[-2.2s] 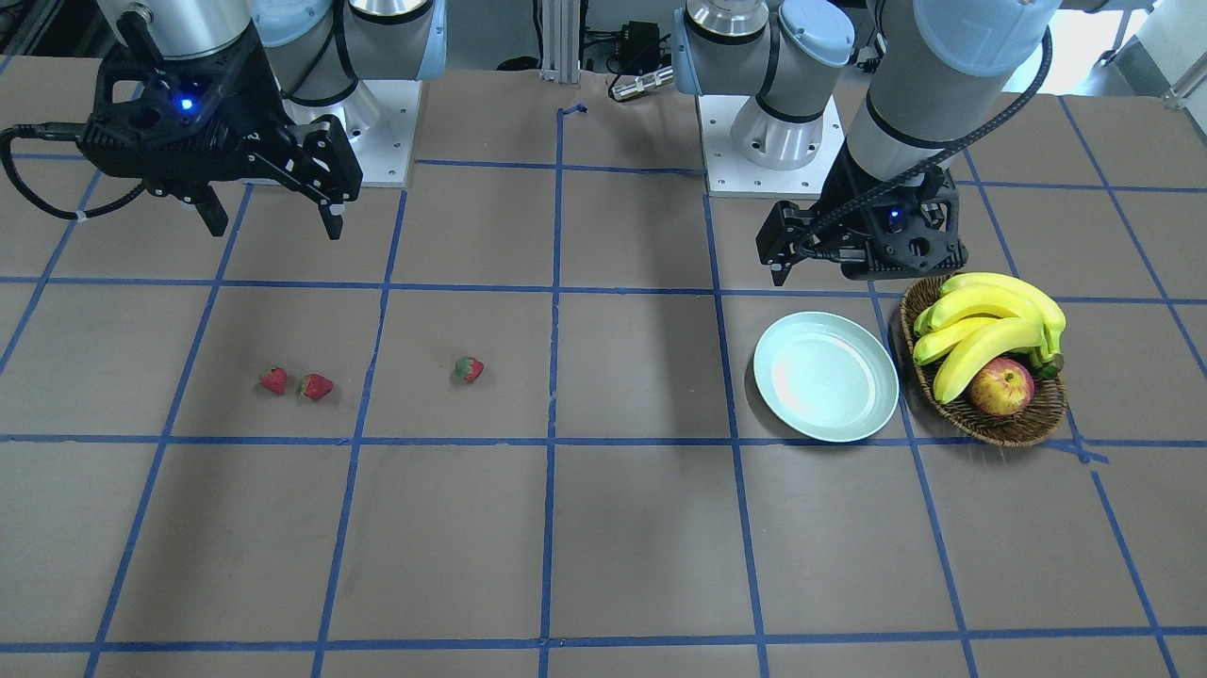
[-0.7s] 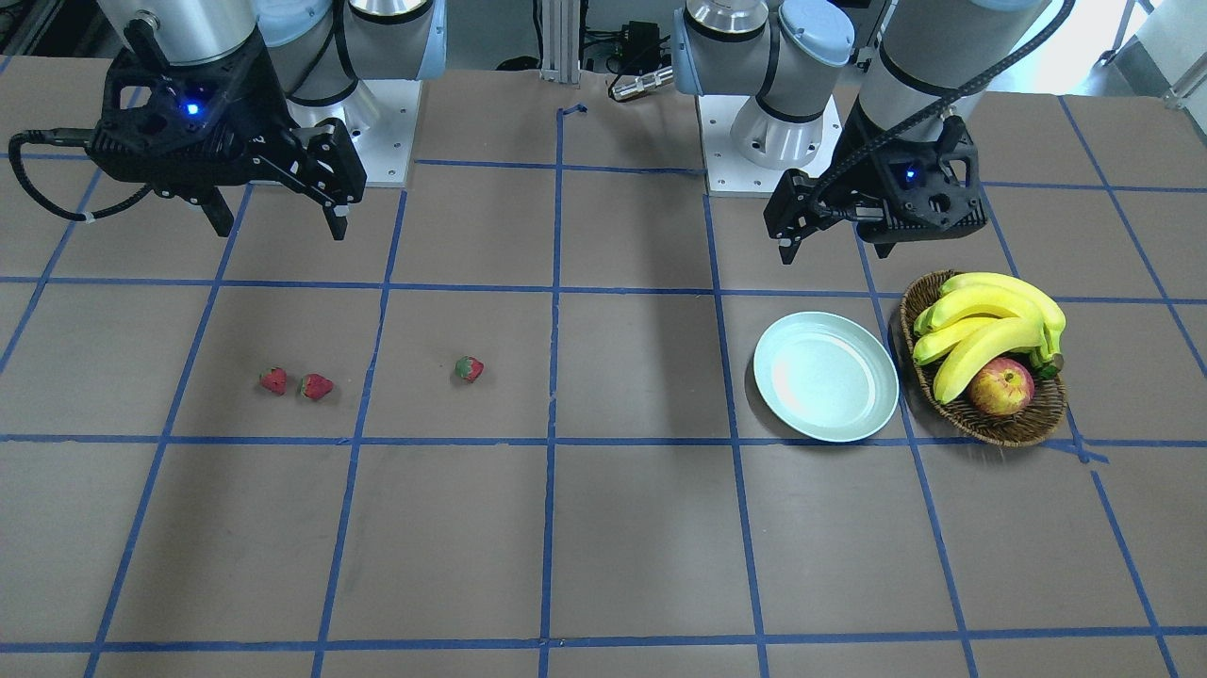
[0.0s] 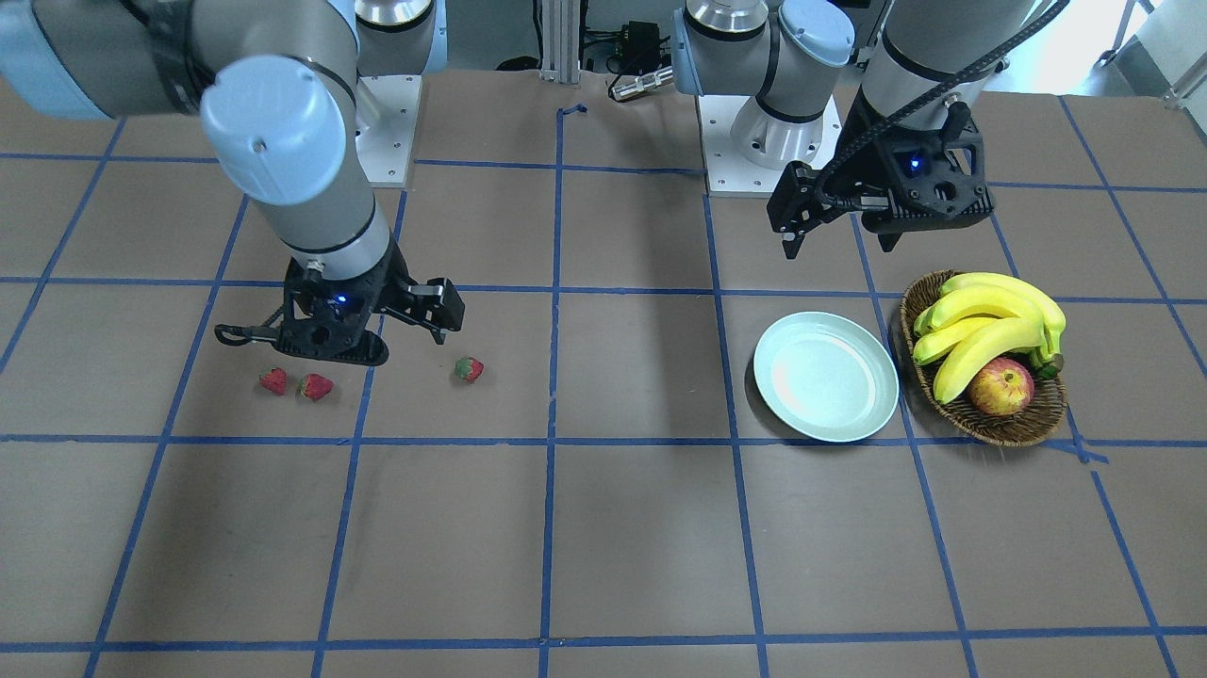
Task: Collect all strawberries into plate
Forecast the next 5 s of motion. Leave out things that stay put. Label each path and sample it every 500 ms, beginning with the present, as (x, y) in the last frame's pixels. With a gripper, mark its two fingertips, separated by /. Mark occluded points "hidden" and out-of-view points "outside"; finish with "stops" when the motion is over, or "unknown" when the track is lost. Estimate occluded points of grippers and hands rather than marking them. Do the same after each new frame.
red strawberry: (468, 369) (468, 369) (468, 369) (468, 369) (520, 372) (574, 375) (608, 387) (589, 407) stops
robot's left gripper: (881, 244)/(794, 252) (880, 246)/(793, 253) (879, 247)/(792, 254) (880, 248)/(793, 255) (882, 247)/(796, 254) (889, 243)/(801, 251) (894, 240)/(806, 249) (910, 239)/(821, 252) stops
robot's right gripper: (440, 335)/(360, 327) (489, 367)/(424, 358) (497, 367)/(440, 360) (486, 367)/(456, 363) (499, 373)/(478, 370) (581, 373)/(560, 369) (627, 382)/(602, 376) (617, 375)/(559, 362) (485, 378)/(420, 370) (369, 378)/(304, 378) (355, 380)/(292, 381)

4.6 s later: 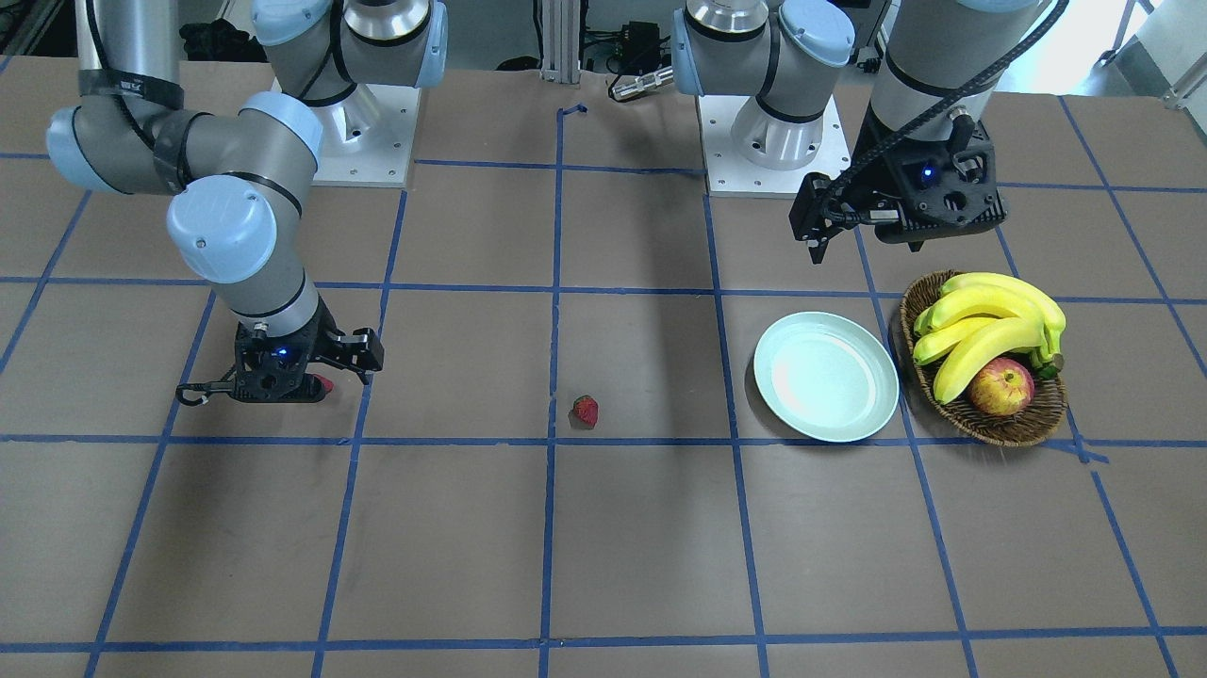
red strawberry: (315, 386) (315, 386) (317, 387) (320, 388) (398, 389) (513, 391) (628, 393) (641, 409) (643, 422) stops
robot's right gripper: (364, 378)/(300, 379) (354, 381)/(292, 382) (353, 385)/(297, 385) (342, 385)/(313, 385) (365, 390)/(335, 386) (515, 391)/(487, 385) (650, 393)/(621, 388) (649, 392)/(620, 386) (647, 387)/(593, 377) (558, 385)/(505, 379) (386, 372)/(331, 374)

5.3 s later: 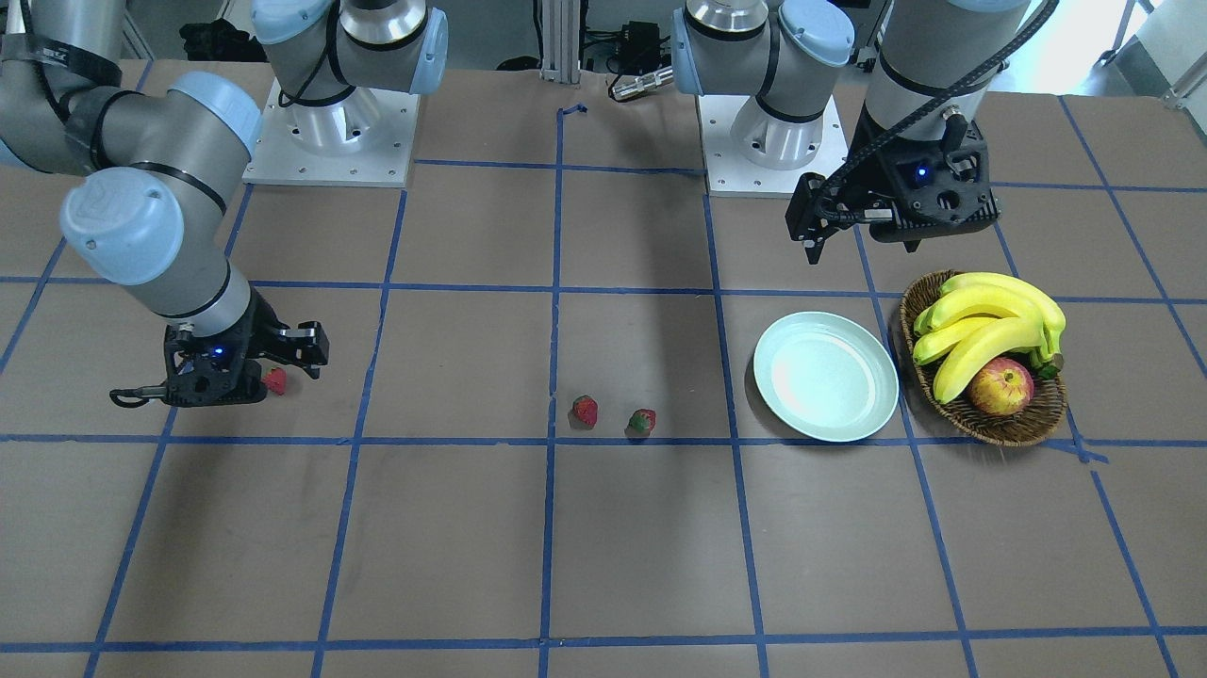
red strawberry: (274, 380) (274, 380) (274, 380) (326, 379) (428, 378) hidden hidden hidden hidden hidden (605, 324)
robot's left gripper: (905, 245)/(817, 257) (903, 246)/(815, 258) (903, 246)/(815, 258) (903, 246)/(815, 258) (902, 247)/(814, 259) (905, 254)/(817, 268) (903, 254)/(816, 267) (904, 253)/(817, 266) (904, 253)/(816, 267) (901, 262)/(814, 275) (890, 273)/(804, 284)
robot's right gripper: (320, 371)/(265, 375) (297, 365)/(245, 370) (300, 373)/(259, 376) (296, 379)/(273, 380) (416, 379)/(392, 376) (576, 361)/(555, 357) (634, 354)/(613, 350) (650, 361)/(599, 352) (602, 340)/(532, 329) (485, 285)/(399, 271) (345, 232)/(241, 220)

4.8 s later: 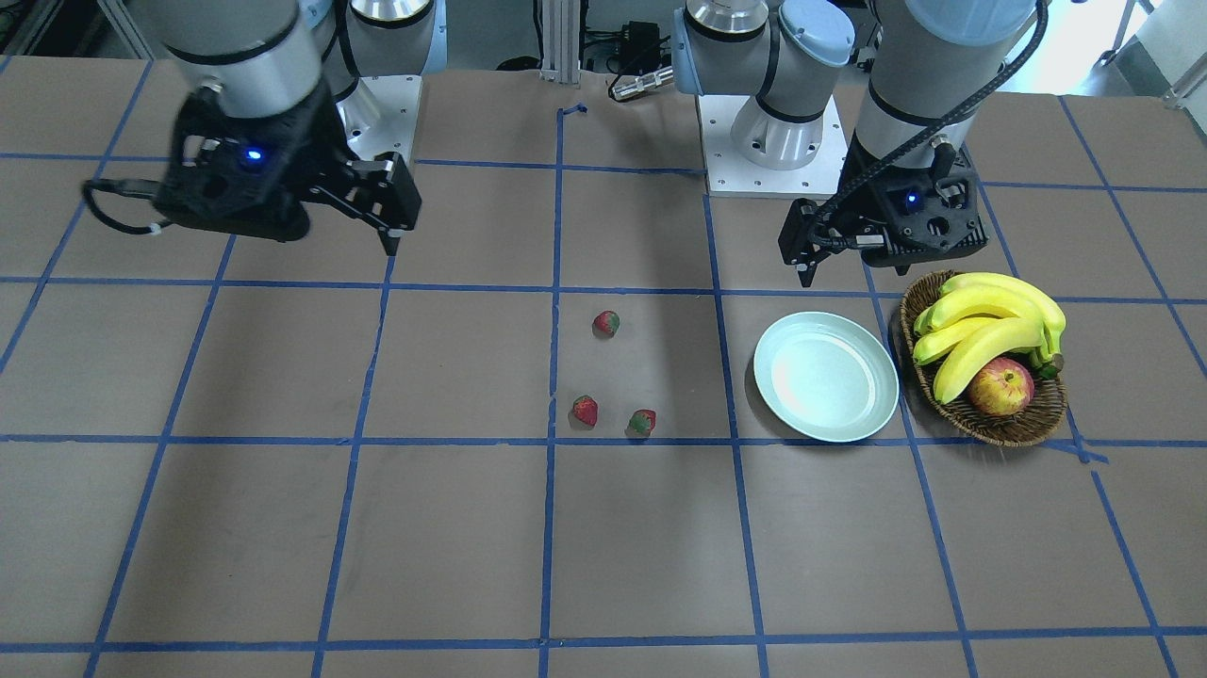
robot's left gripper: (896, 268)/(810, 280) (875, 297)/(791, 308) (844, 304)/(761, 311) (784, 345)/(708, 345) (739, 394)/(668, 384) (707, 417)/(641, 395) (691, 429)/(629, 403) (675, 432)/(628, 411) (659, 434)/(638, 424) (767, 439)/(742, 433) (878, 392)/(854, 391)
robot's right gripper: (389, 245)/(290, 233) (319, 221)/(211, 214) (326, 243)/(221, 239) (321, 236)/(214, 233) stops

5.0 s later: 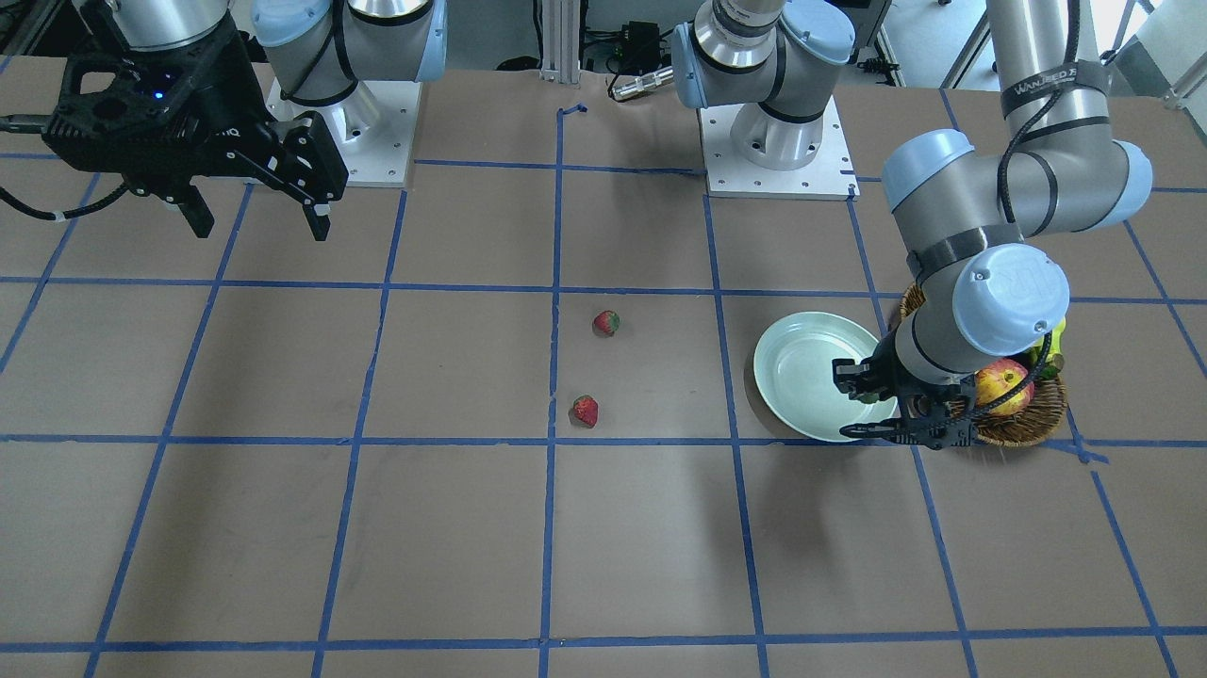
red strawberry: (605, 324) (605, 324) (605, 324) (605, 324) (605, 324) hidden hidden hidden hidden hidden (631, 334)
robot's left gripper: (876, 394)/(852, 393) (885, 363)/(862, 363) (890, 362)/(841, 364) (853, 374)/(792, 382) (756, 371)/(691, 378) (676, 351)/(613, 360) (641, 331)/(581, 340) (629, 320)/(573, 327) (625, 318)/(581, 324) (615, 321)/(591, 324) (626, 341)/(605, 344)

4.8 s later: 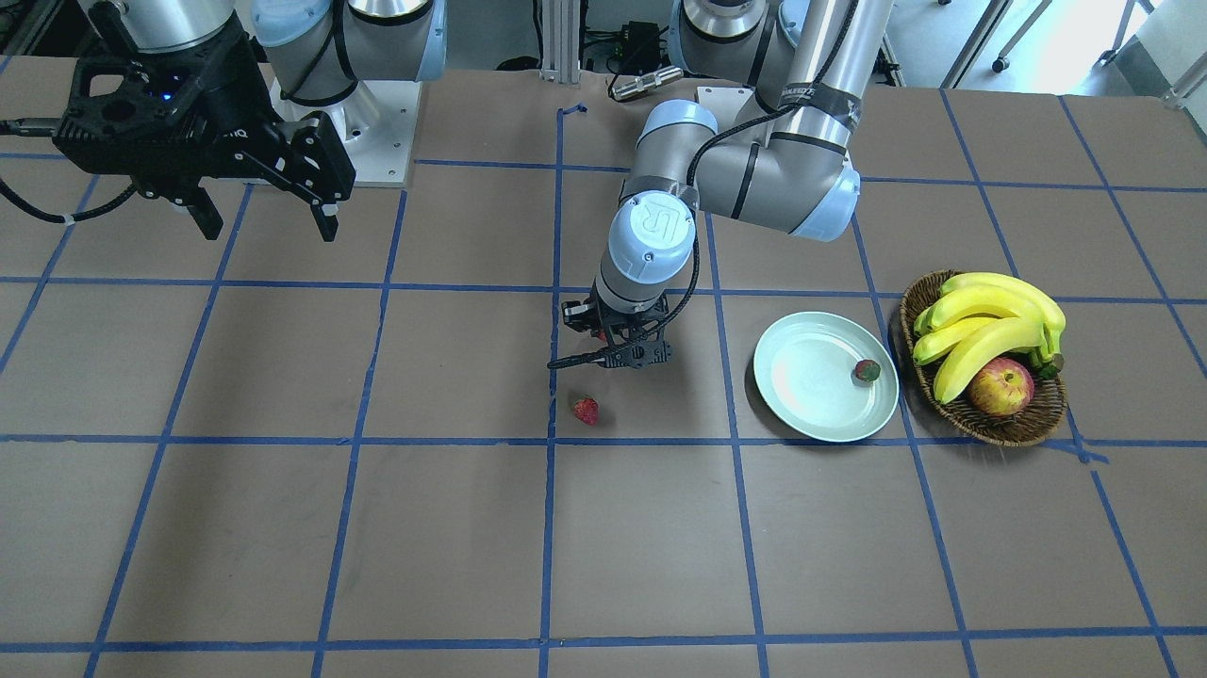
red strawberry: (603, 328) (691, 348) (779, 369) (842, 387) (823, 399) (803, 411) stops
robot's left gripper: (617, 330)/(597, 332) (689, 379)/(667, 382) (848, 397)/(824, 400) (856, 374)/(834, 377) (881, 375)/(819, 380) (822, 406)/(750, 405) (713, 412)/(644, 423) (644, 416)/(581, 438) (622, 412)/(564, 438) (613, 407)/(569, 426) (597, 409)/(574, 419)

